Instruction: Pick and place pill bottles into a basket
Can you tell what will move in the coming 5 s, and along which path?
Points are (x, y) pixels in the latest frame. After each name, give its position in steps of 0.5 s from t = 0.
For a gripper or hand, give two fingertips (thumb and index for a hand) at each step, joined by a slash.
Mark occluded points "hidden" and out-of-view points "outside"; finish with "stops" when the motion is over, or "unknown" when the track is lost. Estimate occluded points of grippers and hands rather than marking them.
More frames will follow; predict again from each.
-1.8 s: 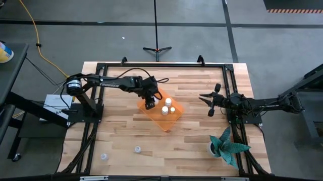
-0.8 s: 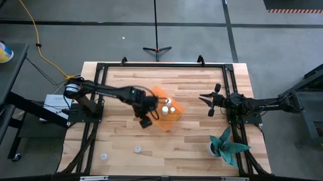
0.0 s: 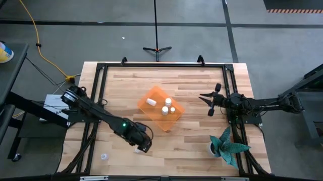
small white pill bottle: (138, 149) (138, 149) (138, 149) hidden hidden hidden hidden hidden hidden hidden (152, 110)
robot's left gripper: (137, 142)/(144, 147) (136, 147)/(143, 151) (135, 148)/(142, 153) (135, 147)/(141, 153) (137, 147)/(141, 151) (142, 127)/(145, 132) (155, 104)/(157, 109) (152, 107)/(154, 112) (149, 107)/(152, 113) (136, 117)/(140, 123) (123, 140)/(129, 146)

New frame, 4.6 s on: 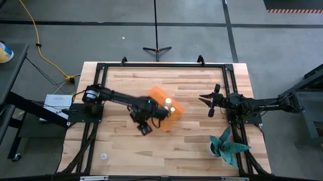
robot's left gripper: (134, 121)/(138, 128) (120, 144)/(125, 150) (106, 155)/(113, 159) (104, 158)/(112, 160) (101, 155)/(109, 157) (100, 154)/(107, 156) (101, 155)/(108, 157) (101, 154)/(109, 157) (106, 155)/(113, 158) stops

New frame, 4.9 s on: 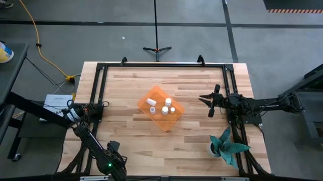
labelled white pill bottle: hidden hidden hidden (139, 122) (149, 120) (166, 117) (169, 118) stops
robot's left gripper: (107, 155)/(112, 157) (106, 155)/(116, 158) (109, 154)/(115, 156) (132, 129)/(138, 134) (147, 109)/(153, 113) (167, 112)/(170, 117) (169, 116)/(172, 121) (165, 115)/(168, 121) (165, 115)/(169, 122) (164, 112)/(167, 119) (164, 99)/(164, 100)

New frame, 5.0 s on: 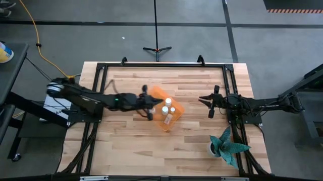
robot's left gripper: (164, 99)/(164, 100) (138, 99)/(138, 100) (130, 100)/(130, 101) (131, 102)/(131, 103) (130, 105)/(130, 105) (127, 107)/(127, 108) stops
robot's right gripper: (198, 100)/(199, 98) (199, 96)/(199, 94) (199, 96)/(199, 95) (198, 97)/(198, 97) (198, 103)/(198, 103) (200, 104)/(200, 104) stops

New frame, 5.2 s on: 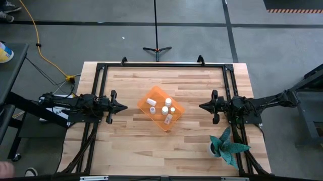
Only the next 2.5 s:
human hand: (13, 168)/(8, 162) (1, 122)/(0, 120) (6, 115)/(0, 116) stops

